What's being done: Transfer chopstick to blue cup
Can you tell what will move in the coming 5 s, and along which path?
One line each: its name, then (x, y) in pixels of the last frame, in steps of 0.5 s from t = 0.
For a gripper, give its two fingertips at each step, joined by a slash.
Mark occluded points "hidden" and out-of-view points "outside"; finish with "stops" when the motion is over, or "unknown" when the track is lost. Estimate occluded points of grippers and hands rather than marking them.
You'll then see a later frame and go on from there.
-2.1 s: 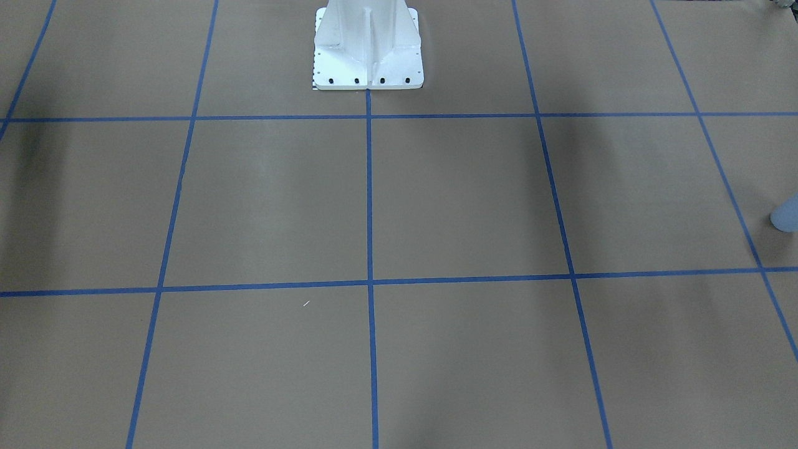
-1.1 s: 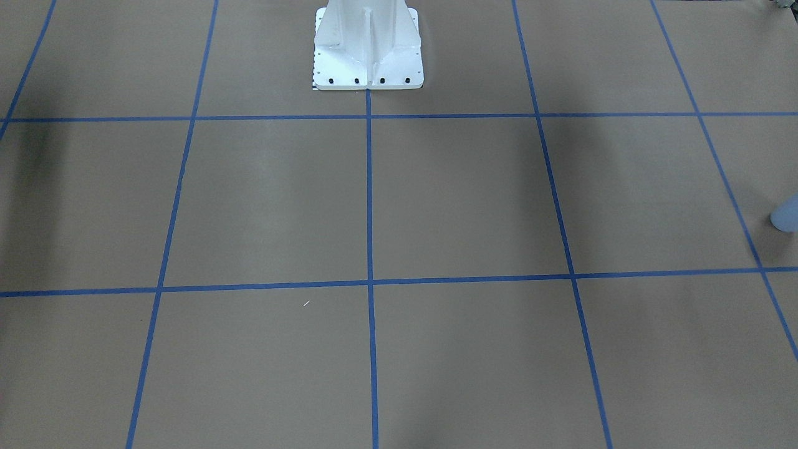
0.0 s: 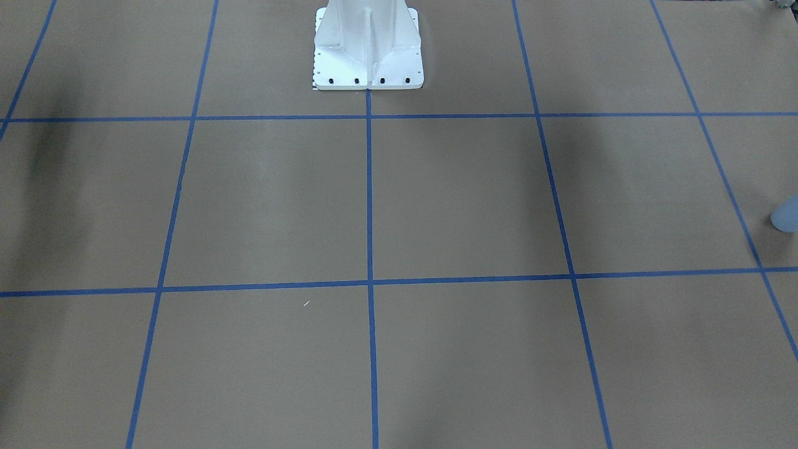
blue cup: (792, 213) (792, 213) (792, 213) (792, 213) (792, 213) (792, 213) (792, 213) (790, 211) (735, 206) (672, 201) (483, 203)
right gripper: outside outside outside outside outside outside outside outside outside (702, 200)/(713, 206) (507, 202)/(515, 206)

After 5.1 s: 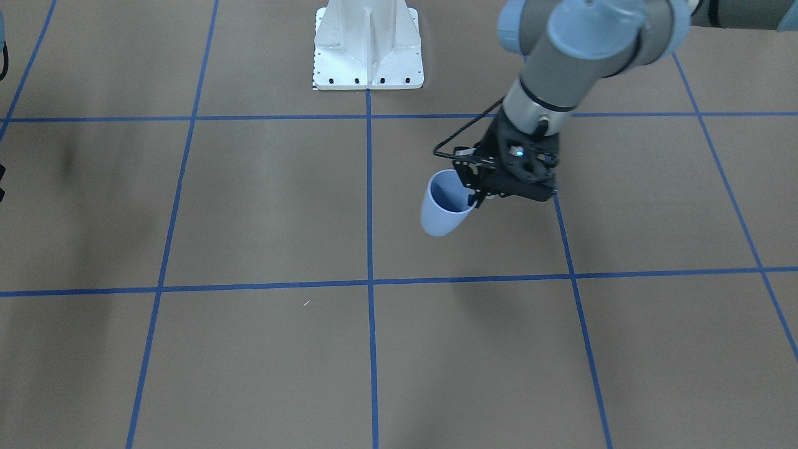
blue cup: (448, 203) (410, 193) (372, 183) (364, 180) stops
right gripper: (470, 202)/(478, 206) (428, 190)/(436, 193) (385, 177)/(395, 181) (382, 172)/(418, 181) (477, 190)/(535, 205) (623, 220)/(686, 241) outside outside outside outside outside

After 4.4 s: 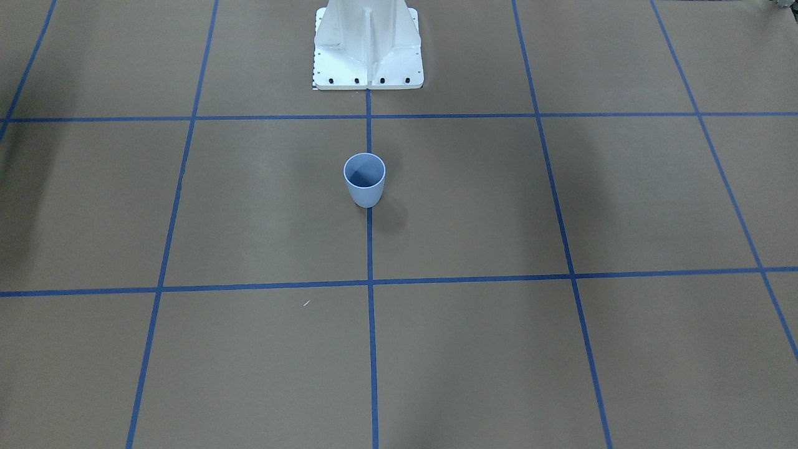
pink chopstick: hidden hidden hidden hidden (20, 210) (97, 195) (204, 174) (288, 154) (330, 154) (339, 167) (343, 173)
left gripper: outside outside outside outside outside (91, 206)/(101, 197) (140, 191)/(150, 183) (239, 162)/(248, 156) (288, 150)/(298, 149) (301, 152)/(314, 157) (278, 153)/(311, 168)

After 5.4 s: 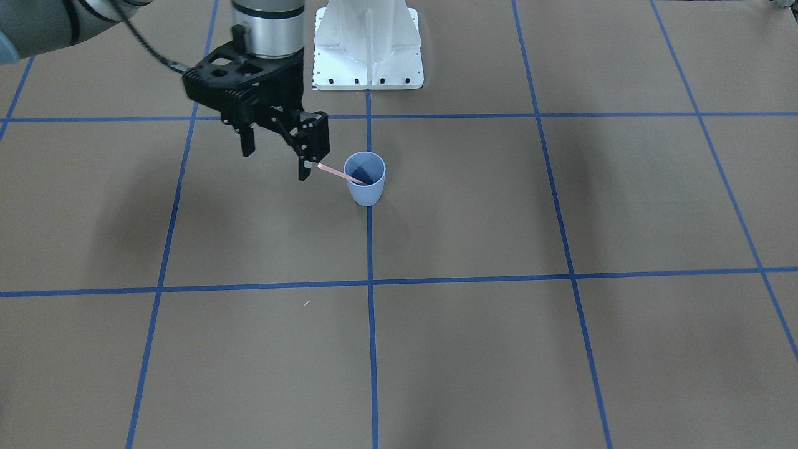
left gripper: (247, 155)/(302, 178) (60, 245)/(128, 259) outside outside outside outside outside outside outside outside outside

